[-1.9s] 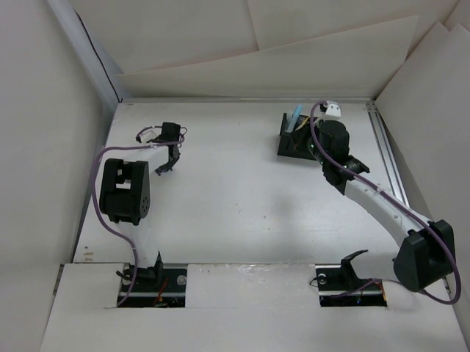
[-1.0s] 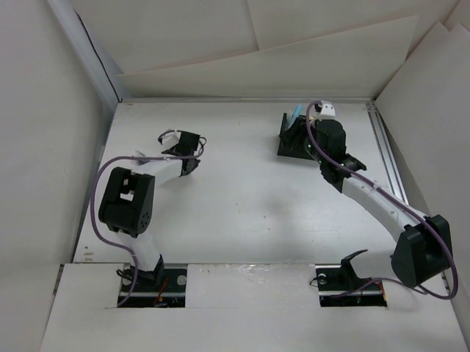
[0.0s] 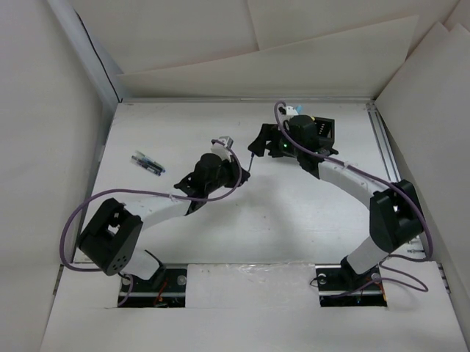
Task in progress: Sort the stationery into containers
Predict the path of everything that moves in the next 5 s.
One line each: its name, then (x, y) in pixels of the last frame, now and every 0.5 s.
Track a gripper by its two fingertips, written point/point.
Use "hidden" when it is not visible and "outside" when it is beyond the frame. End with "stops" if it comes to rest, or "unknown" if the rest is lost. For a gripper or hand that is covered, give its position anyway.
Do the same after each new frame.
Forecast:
clear pen with dark blue grip: (250, 163) (255, 163) (277, 148) (325, 120) (323, 129) stops
robot's left gripper: (247, 173)/(249, 173) (251, 174)/(253, 175) (246, 172)/(258, 176) (229, 170)/(243, 170) (205, 166)/(218, 160) (182, 160)/(191, 151) (158, 160)/(160, 157) (156, 158)/(157, 156) (155, 161)/(156, 159) (154, 162)/(156, 159) (156, 165)/(158, 161)
robot's right gripper: (248, 147)/(264, 147) (252, 147)/(258, 147) (269, 129)/(271, 130) (342, 94)/(343, 95) (340, 107)/(342, 109) (334, 110)/(342, 115) (340, 109)/(340, 109) (331, 114)/(331, 114) stops

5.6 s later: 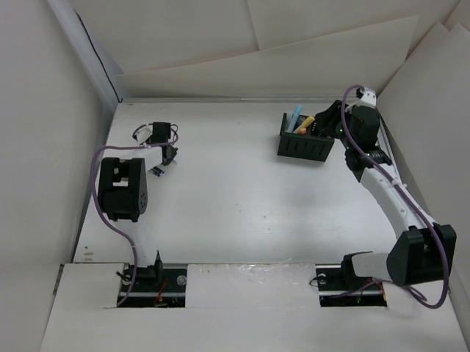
clear green pen: (163, 155) (196, 157) (230, 158) (249, 163) (249, 164) (254, 161) (286, 142) (331, 122) (322, 126) stops
robot's left gripper: (169, 159)/(171, 157) (203, 152)/(205, 151) (239, 159)/(241, 159) (246, 169)/(248, 169) (247, 169)/(249, 169) (247, 169)/(250, 170) (242, 167)/(254, 168) (232, 165)/(246, 165) (218, 167)/(231, 164) (203, 159)/(213, 152) (164, 160)/(170, 151)
robot's right gripper: (316, 114)/(326, 118) (268, 124)/(286, 125) (243, 141)/(259, 140) (239, 146)/(250, 145) (241, 151)/(247, 151) (242, 151)/(243, 151) (279, 125)/(280, 125) (348, 101)/(349, 102) (332, 106)/(336, 109) (337, 105)/(341, 107) (333, 105)/(333, 105)

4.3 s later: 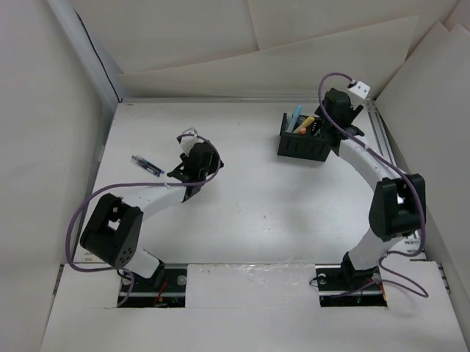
blue pen: (149, 164) (149, 164) (149, 164) (149, 164) (149, 165) (149, 165) (148, 166) (148, 166) (149, 165) (151, 163) (169, 154)
robot's left gripper: (205, 164)/(218, 158) (176, 159)/(184, 150) (152, 160)/(155, 155) (150, 161)/(153, 156) (151, 162)/(153, 157) (152, 165)/(154, 161) (152, 161)/(154, 156) (151, 163)/(154, 159) (152, 168)/(155, 164) (155, 167)/(156, 165) (169, 159)/(170, 157)
robot's right gripper: (327, 105)/(342, 114) (333, 103)/(333, 103) (332, 107)/(332, 107) (330, 107)/(330, 107) (330, 107)/(330, 107) (328, 108)/(328, 108) (325, 111)/(325, 111) (325, 111)/(325, 111) (324, 111)/(324, 111) (323, 110)/(325, 111) (298, 113)/(314, 116)

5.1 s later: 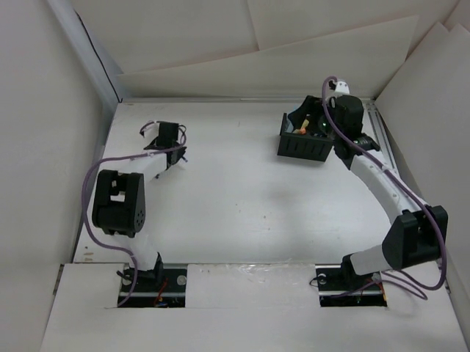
blue pen: (174, 152) (239, 162) (253, 161) (254, 161) (256, 158) (277, 148) (339, 115) (322, 128) stops
robot's left gripper: (178, 154)/(180, 152) (238, 164)/(240, 164) (252, 165)/(254, 165) (253, 165)/(255, 165) (253, 162)/(255, 162) (244, 156)/(260, 157) (211, 159)/(227, 153) (188, 167)/(199, 157) (168, 169)/(176, 157) (146, 163)/(149, 157) (146, 167)/(148, 162)
robot's right gripper: (289, 115)/(306, 117) (257, 135)/(273, 134) (253, 139)/(267, 138) (250, 144)/(258, 144) (249, 146)/(250, 146) (273, 131)/(274, 131) (347, 102)/(348, 103) (329, 109)/(330, 110) (330, 107)/(340, 114) (337, 99)/(337, 99) (329, 104)/(329, 104)

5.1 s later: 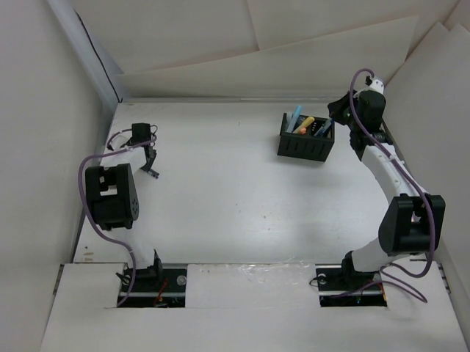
black pen: (145, 166) (145, 166) (146, 165) (147, 164) (151, 160) (153, 156) (168, 156) (220, 161) (244, 163) (249, 159) (280, 141)
robot's left gripper: (146, 166)/(148, 161) (147, 166)/(149, 161) (147, 170)/(150, 165) (151, 169)/(153, 165) (154, 164)/(155, 162) (158, 160)/(159, 158) (172, 156)/(174, 154) (222, 169)/(225, 168) (240, 167)/(242, 167) (242, 168)/(244, 168) (237, 166)/(248, 166)
robot's right gripper: (329, 104)/(329, 104) (329, 104)/(329, 104) (329, 104)/(329, 104) (326, 104)/(329, 106) (324, 103)/(330, 106) (319, 103)/(328, 108) (291, 102)/(306, 107) (249, 128)/(264, 127) (237, 153)/(252, 151) (241, 152)/(242, 152) (285, 117)/(286, 118)

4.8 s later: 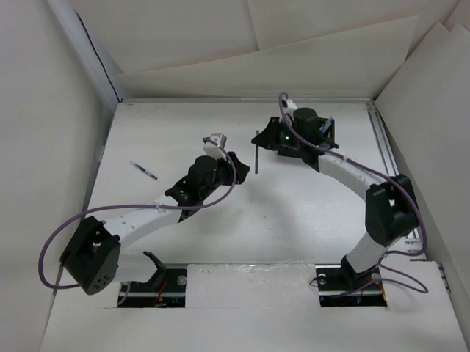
black pen: (257, 152) (332, 117) (321, 125) (322, 128) hidden hidden hidden hidden hidden hidden hidden
clear pen with purple grip: (143, 169) (143, 169) (143, 169) (143, 169) hidden hidden (143, 169) (149, 169) (179, 168) hidden hidden
robot's left gripper: (238, 166)/(248, 167) (230, 169)/(242, 168) (219, 172)/(233, 169) (201, 171)/(218, 161) (174, 168)/(179, 161) (152, 175)/(156, 165) (150, 174)/(152, 169) (150, 174)/(151, 172) (164, 174)/(165, 172) (226, 175)/(228, 174) (239, 174)/(241, 173)
robot's right gripper: (253, 140)/(254, 140) (345, 98)/(346, 98) (333, 105)/(335, 105) (324, 101)/(340, 111) (317, 123)/(317, 123) (307, 130)/(317, 133) (310, 130)/(319, 133) (309, 130)/(319, 133) (297, 133)/(310, 136) (256, 148)/(274, 147) (239, 157)/(253, 155)

